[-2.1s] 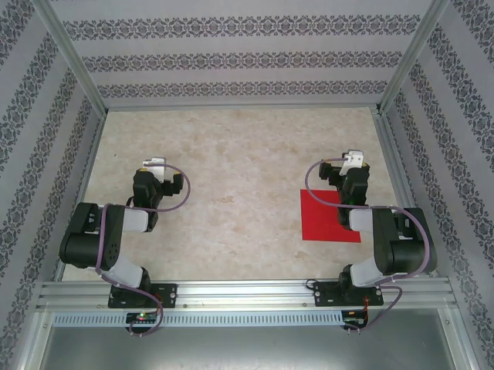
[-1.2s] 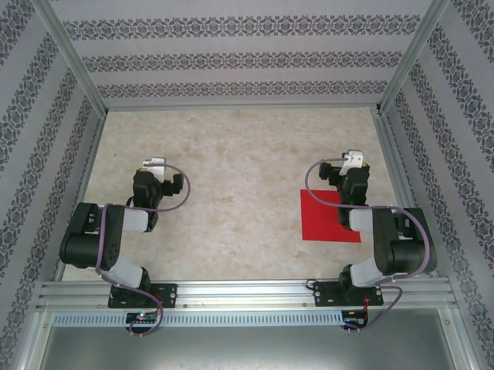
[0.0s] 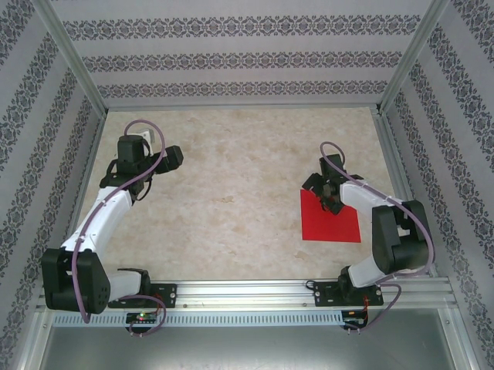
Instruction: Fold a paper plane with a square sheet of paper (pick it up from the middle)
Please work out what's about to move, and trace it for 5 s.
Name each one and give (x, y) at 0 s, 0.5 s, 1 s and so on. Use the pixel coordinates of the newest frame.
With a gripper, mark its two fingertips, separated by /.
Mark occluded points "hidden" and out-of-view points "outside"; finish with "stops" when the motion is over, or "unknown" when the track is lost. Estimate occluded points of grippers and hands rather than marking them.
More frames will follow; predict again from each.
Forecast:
red square paper sheet: (330, 215) (294, 197) (269, 183) (266, 180) (266, 180) (267, 180) (269, 178) (247, 179) (243, 186) (251, 191) (253, 192)
robot's left gripper: (152, 160)/(177, 153) (155, 165)/(179, 157) (158, 166)/(181, 158) (160, 167)/(183, 159) (161, 170)/(184, 161) (161, 170)/(184, 162) (161, 172)/(184, 163) (170, 176)/(189, 167) (199, 190)/(214, 181) (205, 194)/(221, 185) (212, 190)/(226, 183)
robot's right gripper: (310, 187)/(329, 204) (279, 178)/(299, 193) (247, 158)/(267, 168) (251, 167)/(277, 167) (250, 178)/(275, 176) (254, 181)/(278, 181) (257, 181)/(278, 180) (247, 183)/(253, 185) (237, 184)/(243, 187) (251, 191)/(264, 195) (254, 193)/(265, 196)

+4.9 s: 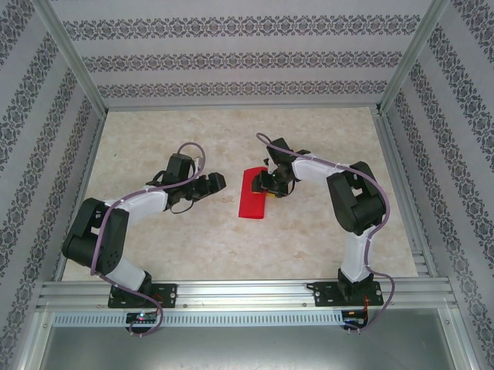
robot's left gripper: (210, 192)/(224, 184) (221, 186)/(233, 181) (226, 190)/(234, 186) (228, 190)/(234, 187) (237, 189)/(240, 187) (243, 190)/(245, 189) (243, 190)/(245, 189) (246, 192)/(247, 192) stops
robot's right gripper: (254, 192)/(265, 195) (254, 193)/(266, 196) (255, 196)/(268, 197) (255, 196)/(268, 198) (255, 196)/(268, 198) (255, 196)/(268, 198) (255, 197)/(268, 198) (255, 197)/(268, 198) (255, 196)/(268, 198) (265, 180)/(275, 183) (253, 187)/(254, 188)

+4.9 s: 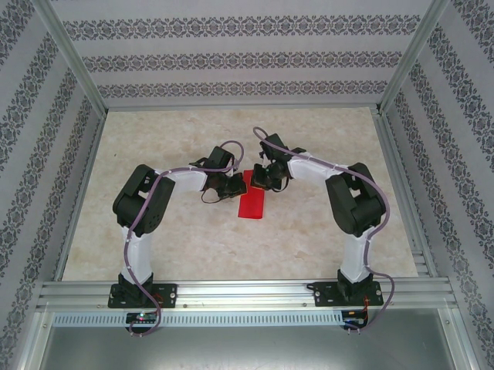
robot's right gripper: (252, 186)/(254, 186) (261, 192)/(262, 193) (272, 186)/(273, 186) (261, 184)/(262, 184) (271, 175)/(271, 175) (262, 175)/(262, 175) (274, 164)/(275, 164) (254, 189)/(254, 190) (254, 200)/(255, 200) (258, 207)/(258, 208) (255, 199)/(256, 199)

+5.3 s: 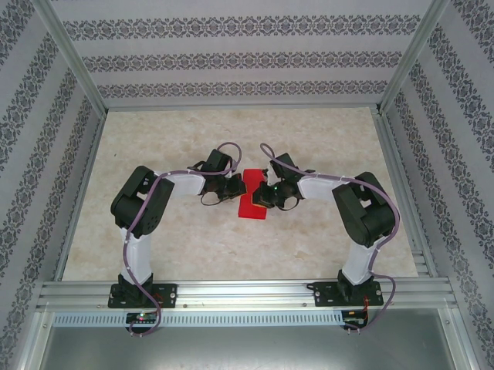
red square paper sheet: (254, 193) (254, 193) (254, 193) (254, 193) (256, 195) (257, 199) stops
robot's left gripper: (243, 196)/(244, 196) (243, 197)/(244, 196) (244, 195)/(245, 194) (244, 193)/(245, 193) (243, 197)/(243, 197) (251, 207)/(252, 206) (251, 215)/(252, 215) (248, 209)/(249, 209) (248, 212)/(248, 212) (256, 226)/(257, 226) (246, 225)/(247, 225)
robot's right gripper: (252, 203)/(253, 203) (260, 218)/(261, 218) (265, 191)/(266, 192) (258, 171)/(259, 171) (264, 178)/(264, 179) (278, 194)/(279, 194) (276, 203)/(277, 204) (270, 204)/(271, 205) (264, 206)/(265, 207) stops

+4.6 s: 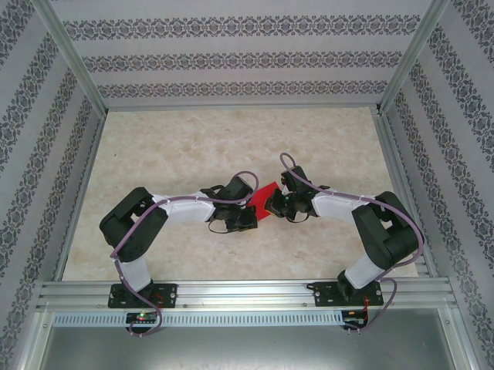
robot's left gripper: (254, 228)/(255, 227) (245, 223)/(245, 223) (250, 217)/(251, 217) (254, 213)/(254, 213) (252, 214)/(252, 214) (253, 215)/(254, 215) (252, 215)/(253, 215) (251, 215)/(252, 215) (251, 215)/(252, 215) (247, 213)/(248, 213) (248, 212)/(248, 212)
robot's right gripper: (265, 209)/(266, 210) (265, 209)/(266, 209) (258, 202)/(259, 202) (261, 209)/(261, 209) (261, 210)/(261, 210) (260, 211)/(260, 211) (261, 211)/(261, 211) (279, 205)/(279, 205) (280, 199)/(280, 199) (261, 204)/(261, 204) (262, 207)/(262, 207)

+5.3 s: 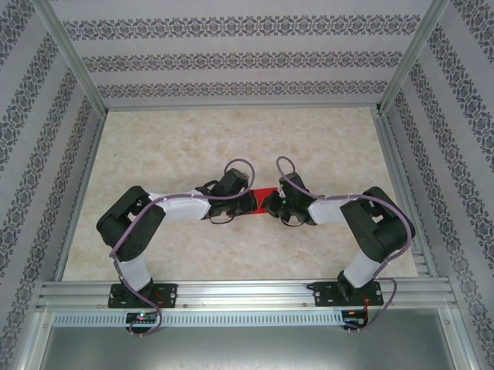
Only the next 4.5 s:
robot's left gripper: (254, 206)/(255, 206) (250, 212)/(250, 212) (236, 212)/(237, 211) (221, 215)/(221, 215) (234, 204)/(234, 204) (235, 212)/(235, 211) (234, 212)/(234, 211) (233, 212)/(234, 212) (235, 201)/(243, 198) (181, 181)/(204, 168)
robot's right gripper: (262, 207)/(262, 207) (262, 207)/(262, 207) (262, 208)/(262, 208) (262, 207)/(262, 207) (263, 207)/(263, 207) (262, 207)/(262, 207) (248, 209)/(248, 209) (272, 209)/(272, 209) (283, 193)/(285, 193) (233, 191)/(242, 193)

